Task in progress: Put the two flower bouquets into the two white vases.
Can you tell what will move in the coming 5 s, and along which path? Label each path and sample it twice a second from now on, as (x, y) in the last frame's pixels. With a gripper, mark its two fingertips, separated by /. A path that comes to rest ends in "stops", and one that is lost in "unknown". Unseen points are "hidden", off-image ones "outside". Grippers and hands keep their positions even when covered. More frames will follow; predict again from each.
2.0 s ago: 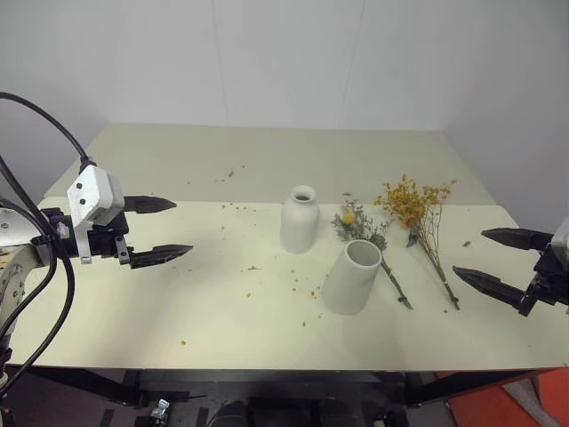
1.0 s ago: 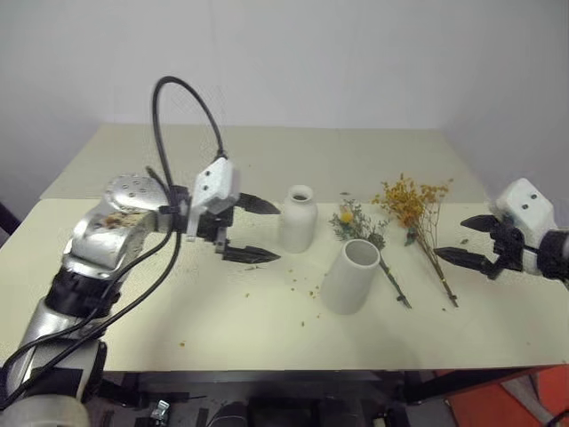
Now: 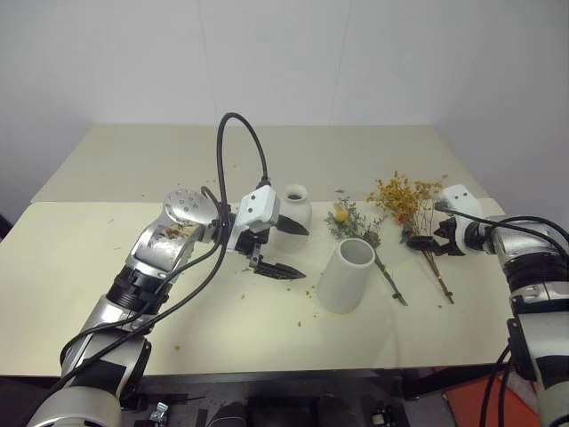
yellow flower bouquet: (413, 219) (413, 219) (419, 205) (420, 146) (393, 44) (320, 31) (304, 49) (304, 59) (302, 67) (269, 73) (277, 82)
left gripper: (309, 234)/(307, 276) (305, 236)/(303, 278) (303, 236)/(301, 278) (294, 232)/(292, 274) (272, 224)/(272, 265) (230, 226)/(237, 263) (224, 225)/(232, 262) (224, 224)/(233, 261) (223, 223)/(232, 260) stops
right gripper: (405, 242)/(433, 233) (410, 245)/(425, 239) (420, 235)/(424, 232) (413, 182)/(418, 178) (375, 86)/(384, 84) (300, 59)/(309, 59) (285, 82)/(295, 84) (284, 98)/(294, 100) (283, 102)/(293, 104) (264, 109)/(304, 104) (276, 119)/(318, 115)

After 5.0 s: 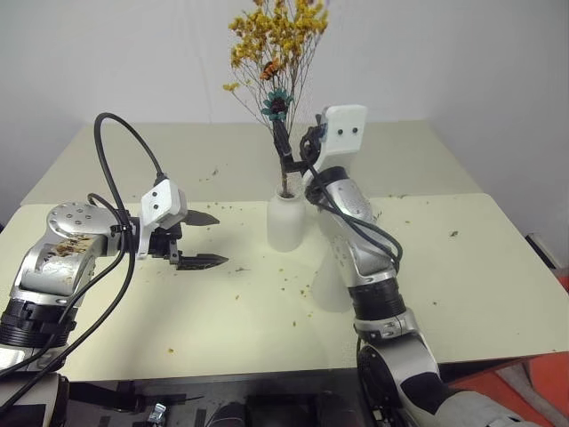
yellow flower bouquet: (277, 82) (274, 98) (277, 128) (294, 146) (301, 148) stops
green bouquet with yellow ball flower: (359, 238) (358, 238) (359, 238) (362, 239) (364, 239) (365, 240) (365, 240) (361, 239) (419, 165) (514, 93) (462, 100)
left gripper: (220, 222)/(229, 259) (219, 221)/(228, 258) (219, 222)/(228, 259) (232, 226)/(238, 264) (250, 234)/(252, 275) (260, 242)/(261, 283) (270, 249)/(270, 292) (267, 249)/(267, 292) (264, 251)/(264, 294) (260, 239)/(260, 280) (276, 243)/(276, 284)
right gripper: (276, 119)/(318, 115) (279, 140)/(321, 130) (297, 139)/(340, 128) (360, 152)/(405, 134) (406, 196)/(448, 170) (389, 229)/(418, 209) (372, 262)/(388, 248) (374, 257)/(380, 251) (423, 194)/(429, 191) (477, 129)/(486, 133) (415, 144)/(425, 148)

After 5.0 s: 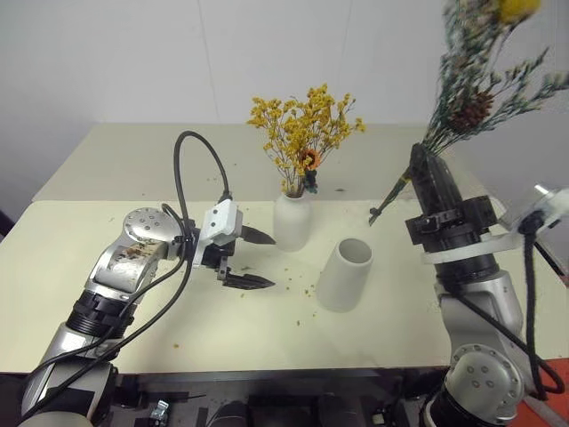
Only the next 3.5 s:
yellow flower bouquet: (301, 148) (300, 148) (300, 148) (300, 148) (300, 149) (299, 149) (309, 152) (312, 152)
green bouquet with yellow ball flower: (462, 100) (411, 120) (395, 144) (382, 165) (371, 200) (371, 213) (381, 214) (385, 214)
left gripper: (276, 243)/(276, 284) (283, 242)/(282, 284) (286, 241)/(285, 283) (285, 238)/(285, 280) (286, 236)/(286, 278) (280, 232)/(280, 273) (210, 231)/(215, 274) (207, 234)/(215, 277)
right gripper: (415, 144)/(425, 148) (376, 184)/(385, 185) (369, 199)/(378, 199) (353, 212)/(383, 206) (362, 235)/(393, 221) (408, 257)/(439, 240) (487, 262)/(509, 231) (493, 280)/(509, 248)

